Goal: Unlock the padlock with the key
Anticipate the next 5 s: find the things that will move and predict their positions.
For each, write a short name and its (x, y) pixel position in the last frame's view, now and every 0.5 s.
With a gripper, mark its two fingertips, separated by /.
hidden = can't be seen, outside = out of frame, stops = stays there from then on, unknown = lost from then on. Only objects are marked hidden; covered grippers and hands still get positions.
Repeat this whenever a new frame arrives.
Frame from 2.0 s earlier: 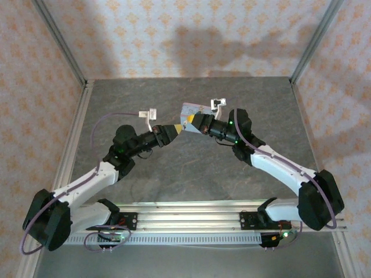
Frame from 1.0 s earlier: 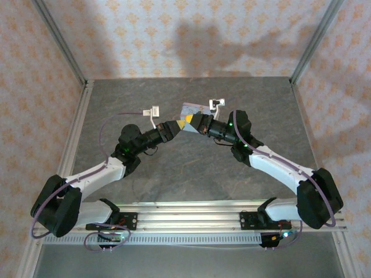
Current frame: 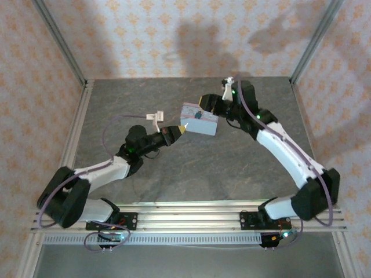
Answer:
small silver key: (186, 126) (192, 124) (196, 123) (196, 122) (196, 121) (195, 121) (194, 121) (191, 120) stops
robot's left gripper: (184, 128)/(184, 128) (192, 126)/(192, 126) (194, 121)/(194, 121) (194, 123)/(194, 123) (194, 121)/(194, 121) (194, 122)/(194, 121) (192, 121)/(192, 121) (187, 119)/(187, 119) (188, 121)/(188, 121) stops
robot's right gripper: (201, 101)/(209, 104) (200, 110)/(209, 110) (200, 111)/(208, 111) (201, 112)/(208, 112) (201, 112)/(208, 112) (201, 113)/(207, 113) (200, 114)/(206, 114) (199, 116)/(203, 115) (198, 118)/(203, 117) (197, 118)/(201, 117) (196, 120)/(199, 119)

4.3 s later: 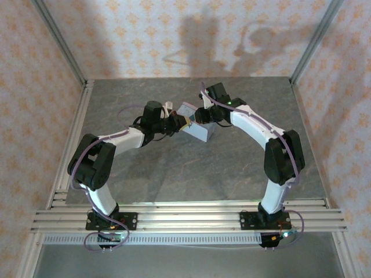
light blue cartoon tin box: (195, 122) (195, 122) (195, 122) (194, 121) (193, 121) (192, 120) (192, 122) (190, 125) (198, 127) (201, 128) (206, 128)
small teal padlock: (194, 117) (193, 117) (193, 117) (192, 117) (191, 116) (190, 116) (191, 118) (183, 124) (183, 137) (185, 136) (192, 139)
small silver key: (190, 121) (189, 121) (188, 121) (188, 120) (187, 120) (186, 119) (187, 121) (179, 128) (178, 140) (180, 138) (188, 141)
robot's left gripper: (188, 122)/(188, 122) (187, 122)/(187, 122) (187, 122)/(187, 122) (187, 122)/(187, 122) (186, 122)/(186, 122) (186, 120)/(186, 120) (186, 122)/(186, 122) (179, 129)/(179, 129) (177, 140)/(177, 140) (179, 139)/(179, 139) (185, 142)/(185, 142)
robot's right gripper: (197, 118)/(202, 117) (196, 119)/(200, 118) (195, 122)/(200, 121) (193, 111)/(199, 111) (193, 114)/(195, 114) (193, 115)/(193, 115) (194, 117)/(194, 116) (186, 123)/(186, 123) (182, 152)/(183, 152) (189, 132)/(194, 131) (197, 137)/(203, 138)

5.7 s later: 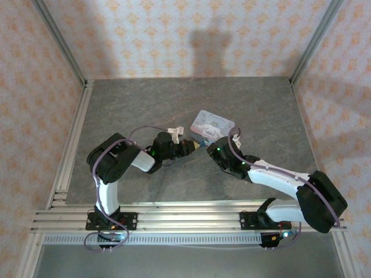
small teal padlock: (203, 143) (203, 144) (203, 145) (204, 145) (205, 144) (205, 144) (206, 144) (205, 147) (206, 150) stops
small silver key: (199, 145) (199, 146) (200, 147) (200, 147) (201, 147) (201, 147) (202, 147) (202, 151) (204, 155) (206, 156) (207, 156)
robot's left gripper: (197, 145)/(197, 145) (198, 147)/(198, 147) (199, 147)/(199, 147) (199, 147)/(199, 147) (199, 147)/(199, 147) (200, 147)/(201, 147) (202, 147)/(202, 147) (202, 151)/(202, 151) (201, 155)/(205, 157) (197, 152)/(203, 154) (198, 154)/(203, 155)
robot's right gripper: (211, 148)/(215, 152) (209, 145)/(212, 151) (206, 142)/(208, 147) (204, 141)/(205, 143) (205, 142)/(206, 142) (207, 142)/(207, 143) (207, 143)/(207, 143) (206, 146)/(206, 146) (207, 149)/(207, 150) (211, 150)/(212, 150) (211, 150)/(212, 151)

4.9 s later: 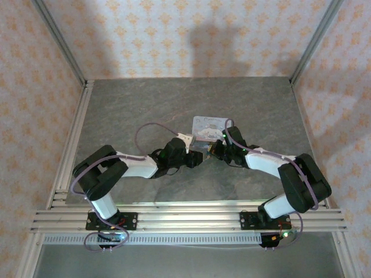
robot's left gripper: (197, 154)/(203, 155) (199, 150)/(203, 149) (204, 149)/(207, 146) (206, 147)/(206, 147) (207, 148)/(207, 148) (206, 149)/(207, 149) (208, 149)/(209, 149) (208, 149)/(208, 149) (208, 148)/(208, 148) (211, 149)/(211, 149) (212, 150)/(212, 150)
robot's right gripper: (212, 150)/(212, 151) (211, 148)/(211, 149) (210, 148)/(210, 149) (210, 148)/(210, 148) (213, 147)/(216, 154) (222, 145)/(226, 152) (218, 151)/(222, 159) (213, 153)/(216, 159) (213, 151)/(216, 157) (214, 147)/(217, 152) (215, 150)/(216, 153)

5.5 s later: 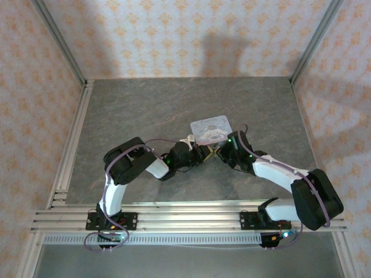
light blue cartoon tin box: (212, 133) (213, 132) (214, 130) (213, 128) (214, 128) (215, 125) (217, 125) stops
small teal padlock: (213, 151) (205, 151) (201, 151) hidden hidden hidden hidden hidden hidden hidden hidden
robot's left gripper: (211, 152)/(212, 150) (206, 150)/(209, 149) (196, 147)/(199, 146) (191, 148)/(195, 147) (187, 146)/(190, 145) (182, 147)/(186, 146) (174, 146)/(179, 145) (171, 147)/(177, 146) (173, 147)/(179, 147) stops
robot's right gripper: (218, 152)/(218, 152) (227, 151)/(227, 151) (225, 144)/(226, 145) (221, 142)/(222, 143) (225, 139)/(226, 139) (228, 137)/(228, 137) (231, 137)/(232, 137) (229, 134)/(230, 134) (231, 139)/(231, 139) (232, 140)/(233, 140) (234, 137)/(234, 137)

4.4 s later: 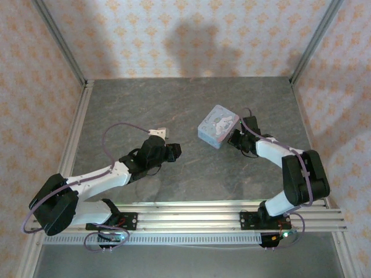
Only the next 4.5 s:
robot's left gripper: (174, 147)/(180, 147) (174, 147)/(180, 147) (173, 147)/(179, 147) (146, 136)/(167, 136) (132, 140)/(155, 140) (130, 142)/(153, 142) (124, 137)/(147, 138) (96, 125)/(122, 122) (103, 144)/(125, 140) (108, 135)/(129, 132)
robot's right gripper: (233, 140)/(233, 140) (233, 138)/(233, 138) (236, 134)/(237, 134) (237, 130)/(238, 130) (182, 139)/(182, 139) (168, 140)/(173, 141) (179, 111)/(200, 112) (250, 133)/(272, 138) (259, 136)/(280, 145) (257, 131)/(277, 138)

